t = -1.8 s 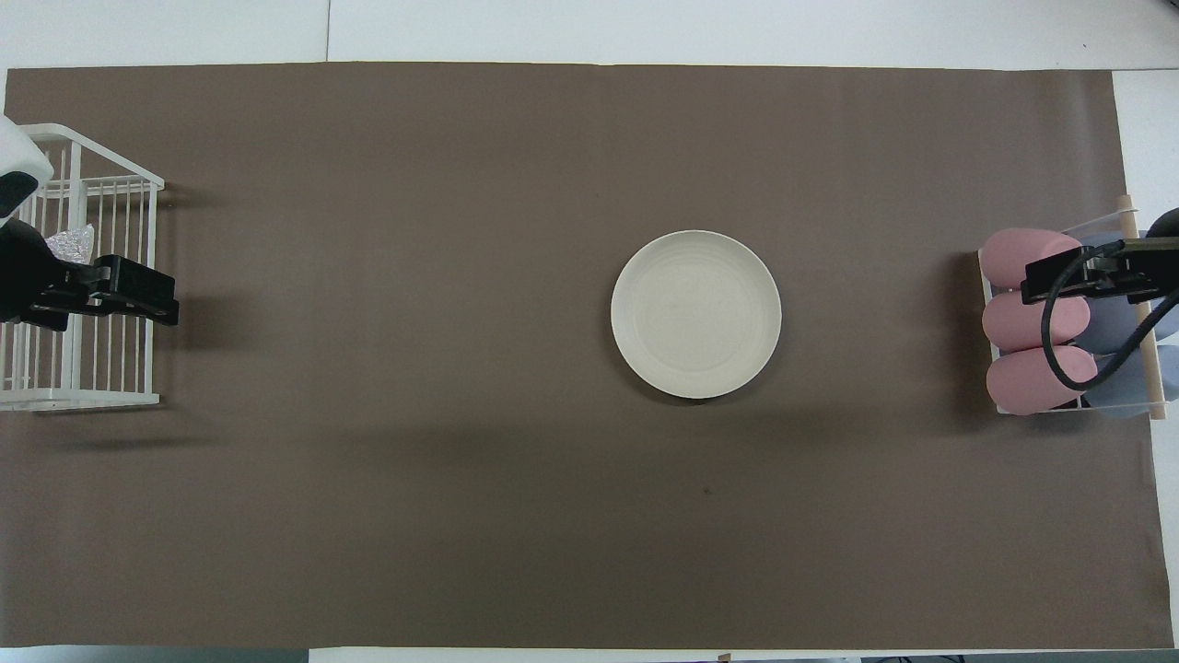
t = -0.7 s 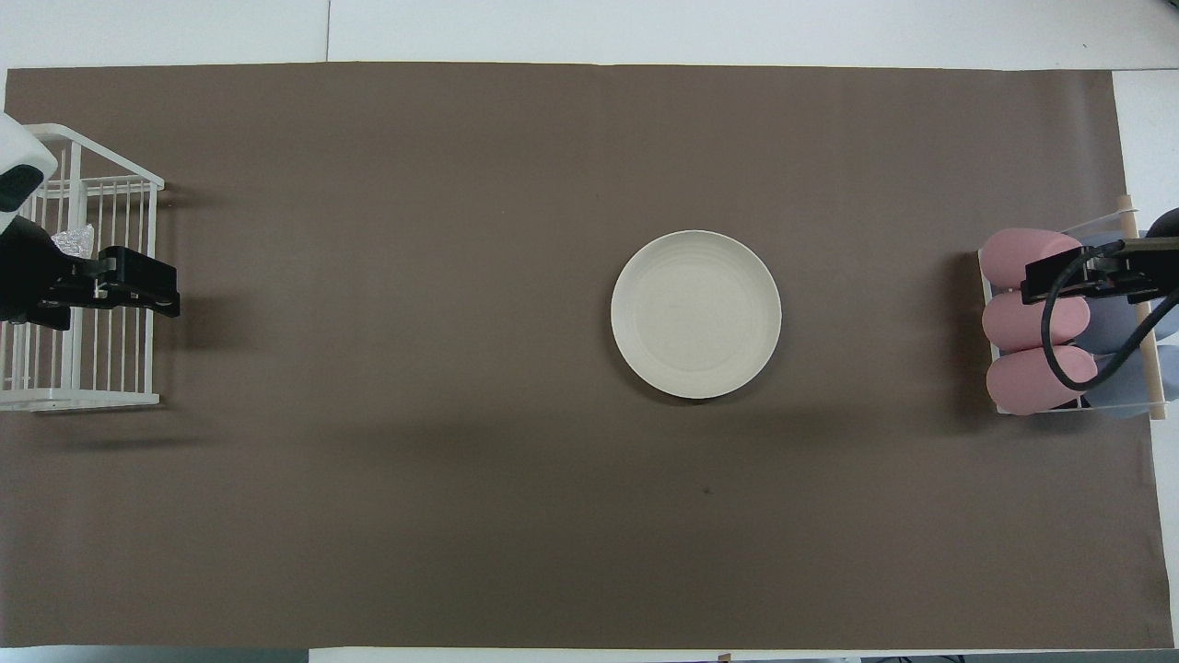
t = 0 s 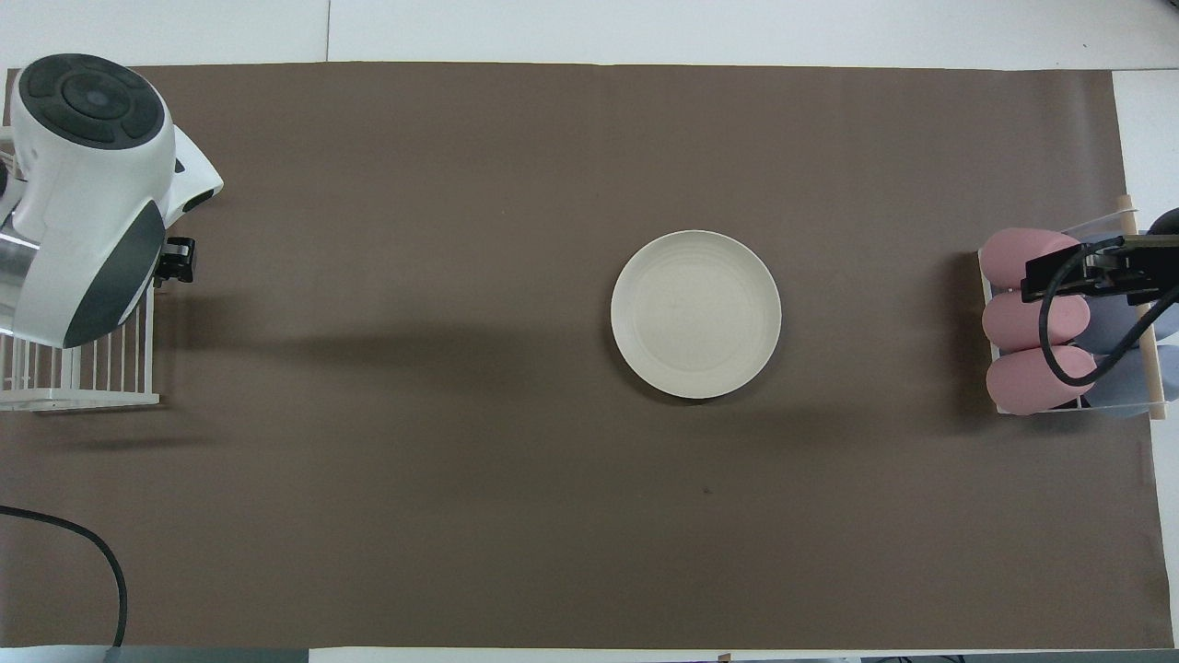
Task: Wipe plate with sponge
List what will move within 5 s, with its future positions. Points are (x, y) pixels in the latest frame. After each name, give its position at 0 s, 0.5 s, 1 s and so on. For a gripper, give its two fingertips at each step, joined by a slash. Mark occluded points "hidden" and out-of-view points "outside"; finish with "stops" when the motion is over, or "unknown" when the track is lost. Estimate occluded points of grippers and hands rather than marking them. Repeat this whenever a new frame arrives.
silver mesh sponge: hidden hidden hidden hidden hidden (187, 309) (315, 325) (439, 345) (547, 408) (549, 447) (540, 445)
robot's left gripper: (153, 279)/(48, 263) (118, 272)/(23, 244) (93, 271)/(47, 259) (62, 262)/(56, 261) (34, 252)/(27, 251) (193, 278)/(188, 279) (304, 265)/(300, 268) (412, 324)/(411, 327) (519, 389)/(518, 391) (521, 432)/(520, 434) (517, 434)/(516, 436)
robot's right gripper: (1129, 292)/(1029, 290) (1129, 303)/(1029, 287) (1128, 331)/(1033, 288) (1076, 373)/(1000, 298) (988, 392)/(938, 301) (945, 406)/(900, 312) (910, 421)/(868, 326) (852, 442)/(819, 345) (748, 449)/(734, 348) (624, 470)/(624, 369) (557, 483)/(558, 385)

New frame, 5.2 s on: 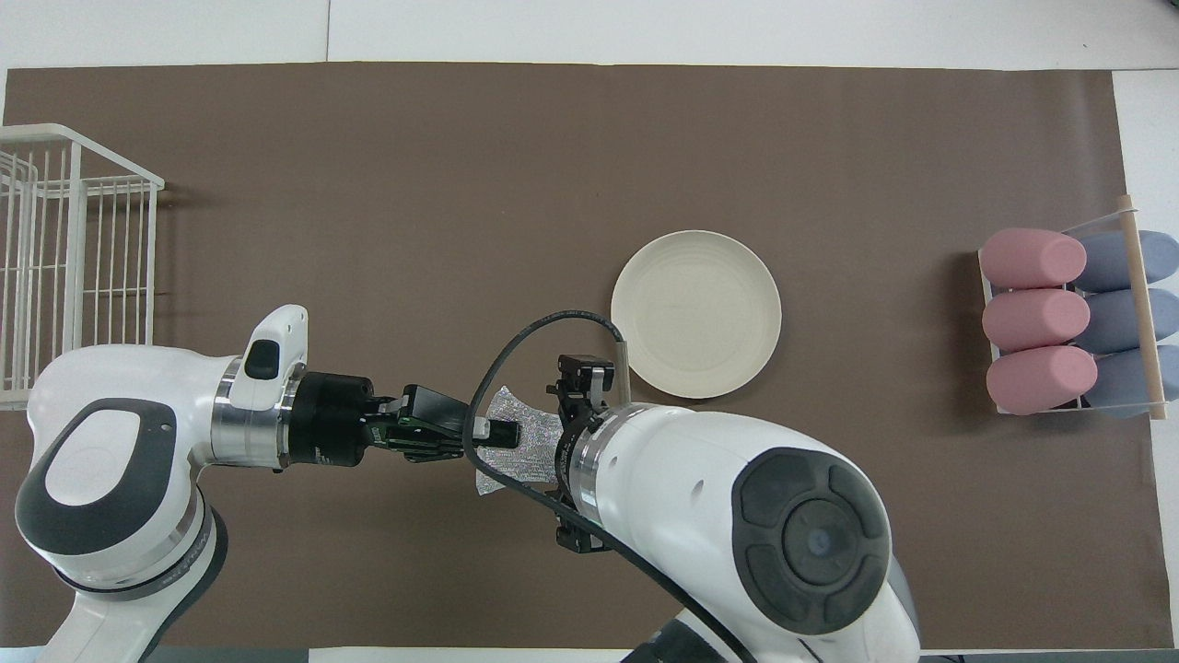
silver mesh sponge: (536, 444) (534, 447) (533, 448) (535, 447) (610, 386) (676, 351) (683, 343) (699, 336) (665, 350) (658, 353) (700, 338)
robot's left gripper: (514, 433)/(513, 435) (511, 436)/(511, 438) (511, 438)/(511, 440) (506, 427)/(501, 449) (450, 405)/(430, 438) (390, 422)/(345, 440) (383, 426)/(334, 441) (381, 423)/(332, 439) (360, 404)/(313, 425) stops
robot's right gripper: (556, 487)/(557, 391) (562, 479)/(562, 418) (560, 456)/(560, 441) (562, 453)/(562, 442) (633, 385)/(631, 375) (694, 344)/(691, 337) (691, 337)/(688, 330) (729, 320)/(725, 314) (697, 334)/(693, 327) (673, 346)/(669, 339) (718, 323)/(714, 316)

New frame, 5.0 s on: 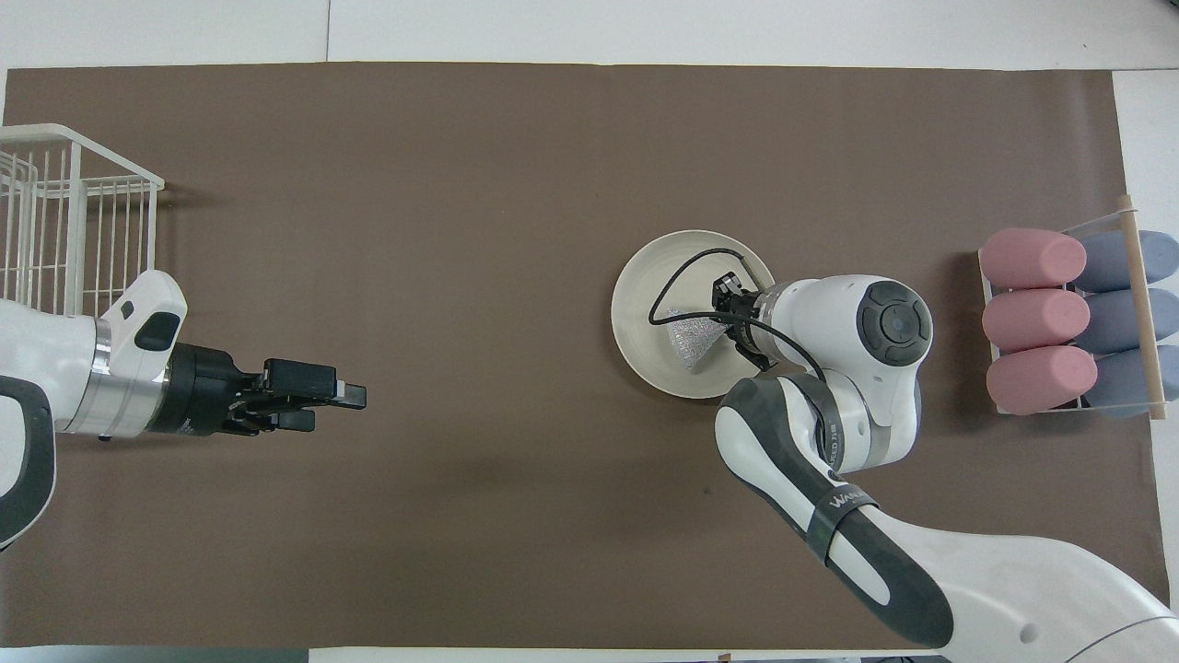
silver mesh sponge: (702, 337) (676, 347) (648, 355) (642, 354) (679, 418) (613, 441) (594, 445) (591, 444) (591, 444) (594, 444) (538, 432)
robot's left gripper: (360, 397)/(312, 420) (360, 397)/(313, 420) (362, 397)/(314, 420) (364, 397)/(316, 421) (401, 370)/(372, 406) (473, 368)/(454, 418) (546, 392)/(518, 434) (570, 410)/(548, 434) (563, 424)/(562, 425) (561, 424)/(560, 426) (510, 412)/(509, 413)
robot's right gripper: (718, 323)/(714, 316) (693, 334)/(689, 327) (668, 347)/(665, 340) (662, 351)/(659, 343) (710, 416)/(706, 405) (630, 446)/(628, 434) (623, 445)/(620, 433) (624, 444)/(621, 432) (623, 444)/(621, 432) (648, 463)/(626, 404) (795, 416)/(725, 349)

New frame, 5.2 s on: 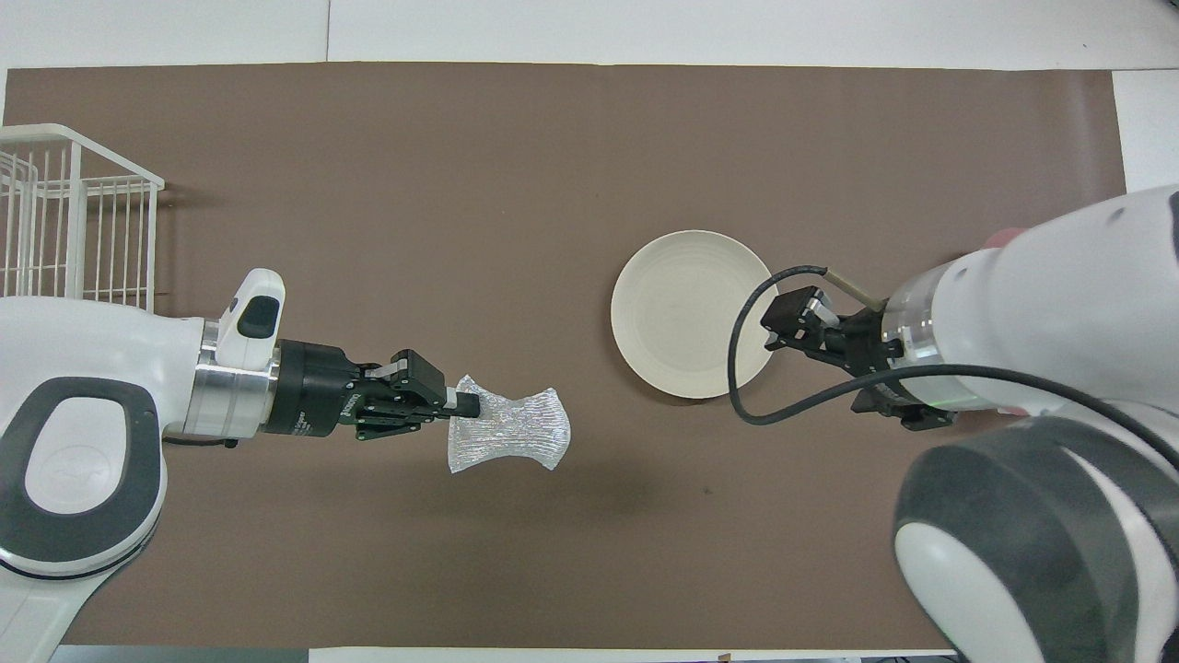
silver mesh sponge: (509, 425) (412, 429) (276, 409) (182, 390) hidden (41, 256) hidden hidden hidden hidden hidden
robot's left gripper: (475, 405)/(473, 407) (394, 408)/(391, 410) (250, 373)/(246, 374) (149, 346)/(145, 346) (68, 278)/(64, 277) (71, 246)/(67, 245) (61, 246)/(57, 245) (67, 245)/(51, 244) (106, 248)/(20, 244) (108, 260)/(10, 254) (166, 289)/(59, 303)
robot's right gripper: (855, 396)/(776, 341) (988, 342)/(901, 324) (1011, 311)/(921, 315) (1019, 291)/(930, 300) (1036, 289)/(946, 298) (1077, 287)/(984, 292) (1090, 292)/(996, 297) stops

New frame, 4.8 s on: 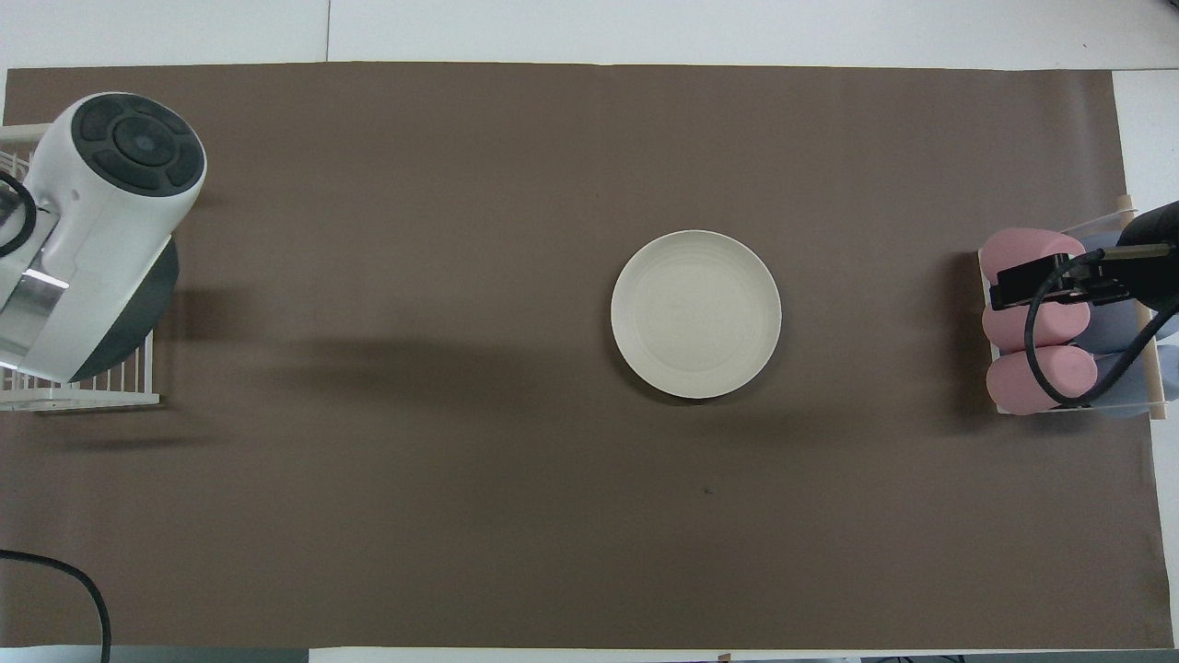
robot's left gripper: (106, 269)/outside (165, 299)/(66, 320) (207, 308)/(109, 326) (214, 308)/(115, 321) (212, 308)/(113, 321) (211, 308)/(112, 321) (210, 308)/(111, 321) (210, 308)/(111, 321) (209, 308)/(110, 321) (203, 307)/(104, 321) (197, 306)/(98, 322)

